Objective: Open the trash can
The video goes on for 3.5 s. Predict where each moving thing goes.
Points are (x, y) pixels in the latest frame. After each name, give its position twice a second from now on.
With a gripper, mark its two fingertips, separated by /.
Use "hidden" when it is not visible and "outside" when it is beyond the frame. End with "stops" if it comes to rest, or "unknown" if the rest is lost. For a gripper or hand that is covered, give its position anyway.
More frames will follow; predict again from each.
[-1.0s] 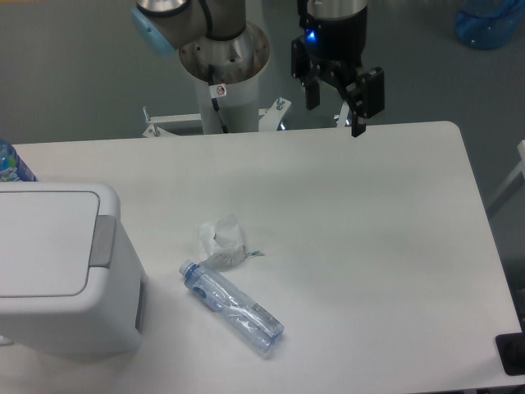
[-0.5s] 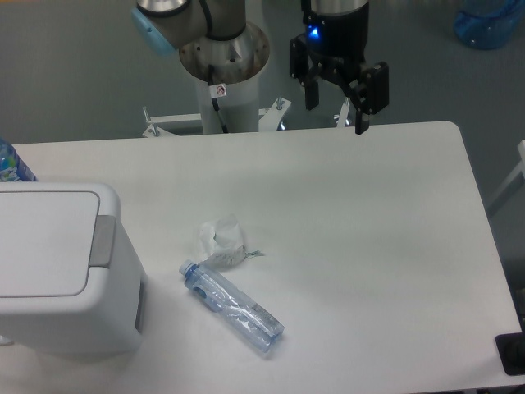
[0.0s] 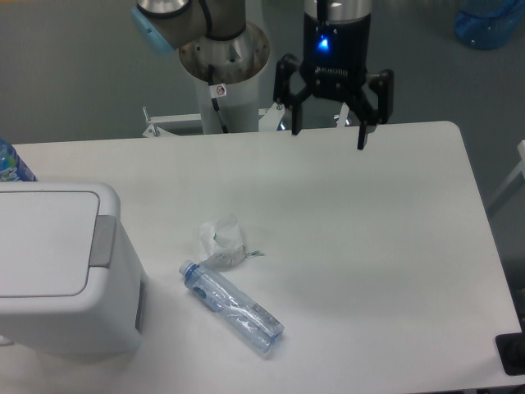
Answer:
gripper: (362, 145)/(302, 132) (294, 199)/(228, 190) (212, 247)/(145, 233) (181, 258)/(116, 244) (171, 262)/(106, 247) (166, 262)/(102, 246) (167, 264)/(104, 248) (167, 266)/(104, 251)

